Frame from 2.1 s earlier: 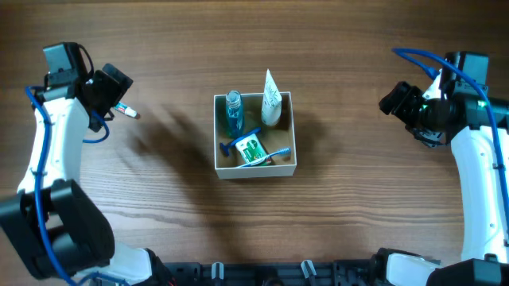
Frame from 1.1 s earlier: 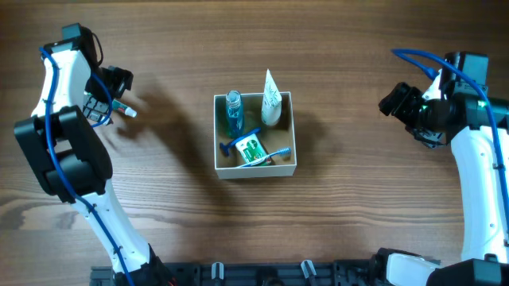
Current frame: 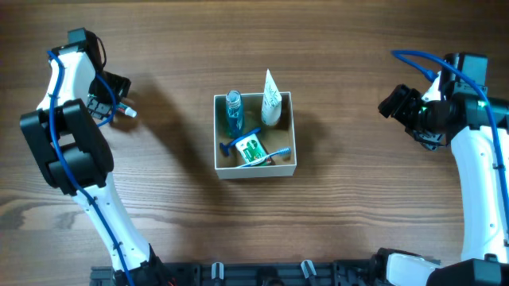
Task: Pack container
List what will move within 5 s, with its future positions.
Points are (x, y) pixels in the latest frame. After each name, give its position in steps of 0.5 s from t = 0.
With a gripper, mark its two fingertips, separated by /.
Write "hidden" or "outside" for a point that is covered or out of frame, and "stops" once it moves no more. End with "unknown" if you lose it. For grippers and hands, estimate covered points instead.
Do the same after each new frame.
small toothpaste tube: (116, 105) (116, 107) (116, 106) (128, 92) (150, 68) hidden hidden hidden (238, 139) stops
robot's left gripper: (113, 120)/(125, 98) (120, 112)/(123, 106) (122, 109)/(122, 109) (123, 100)/(123, 100) (155, 79)/(156, 79) (230, 127)/(230, 127) (242, 134)/(242, 134) (247, 144)/(249, 148) (238, 130)/(248, 151) (147, 80)/(194, 93) (120, 85)/(167, 79)
robot's right gripper: (381, 106)/(410, 129) (381, 106)/(410, 128) (381, 106)/(410, 128) (381, 106)/(410, 128) (394, 102)/(421, 125) (393, 104)/(422, 126) (393, 104)/(422, 126) (393, 104)/(422, 126) (393, 105)/(422, 125) (344, 93)/(384, 96) (341, 84)/(383, 85)

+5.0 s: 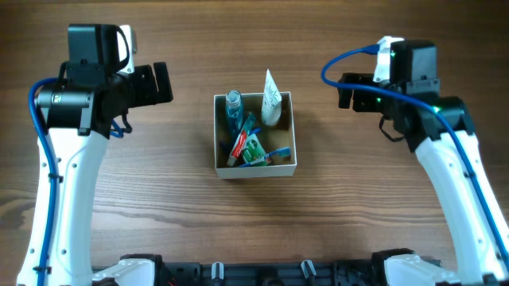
robot's left gripper: (120, 85)/(167, 79) (116, 140)/(166, 140) (123, 166)/(170, 167) (127, 180)/(172, 180) (127, 180)/(173, 180) (127, 180)/(173, 181) (127, 180)/(173, 181) (127, 180)/(173, 181) (128, 183)/(173, 183) (133, 173)/(176, 174) (130, 148)/(173, 150)
robot's right gripper: (341, 84)/(383, 85) (372, 129)/(418, 133) (373, 153)/(418, 157) (373, 156)/(417, 161) (370, 159)/(413, 161) (363, 143)/(410, 137) (352, 149)/(396, 143) stops

